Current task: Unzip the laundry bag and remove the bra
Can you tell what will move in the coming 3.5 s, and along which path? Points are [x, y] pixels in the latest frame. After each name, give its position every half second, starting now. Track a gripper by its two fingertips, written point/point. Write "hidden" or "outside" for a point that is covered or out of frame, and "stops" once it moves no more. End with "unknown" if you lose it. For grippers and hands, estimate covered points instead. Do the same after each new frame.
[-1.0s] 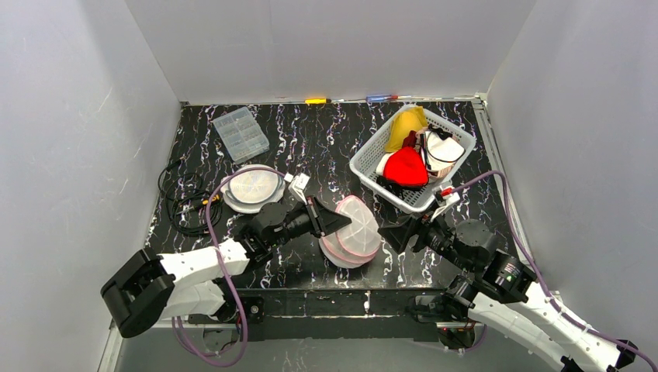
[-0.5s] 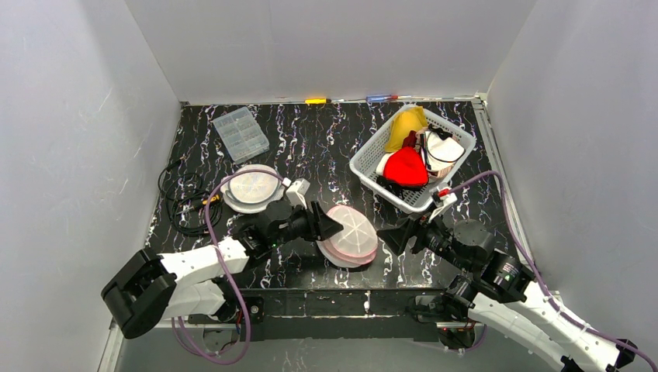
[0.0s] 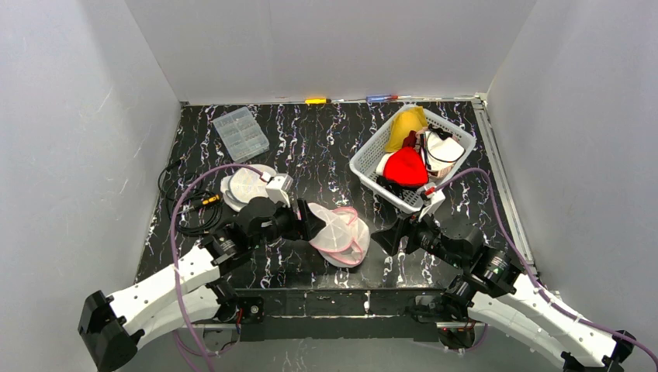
robot's left gripper: [307, 220]/[325, 222] [322, 235]/[333, 238] [308, 225]/[336, 234] [316, 231]/[342, 241] [322, 233]/[348, 244] [313, 226]/[341, 237] [285, 222]/[315, 227] [260, 231]/[293, 229]
robot's right gripper: [372, 234]/[390, 225] [367, 233]/[385, 224] [362, 234]/[381, 227] [355, 233]/[369, 229] [363, 240]/[376, 237] [363, 240]/[383, 237] [366, 215]/[392, 209] [386, 207]/[413, 205]

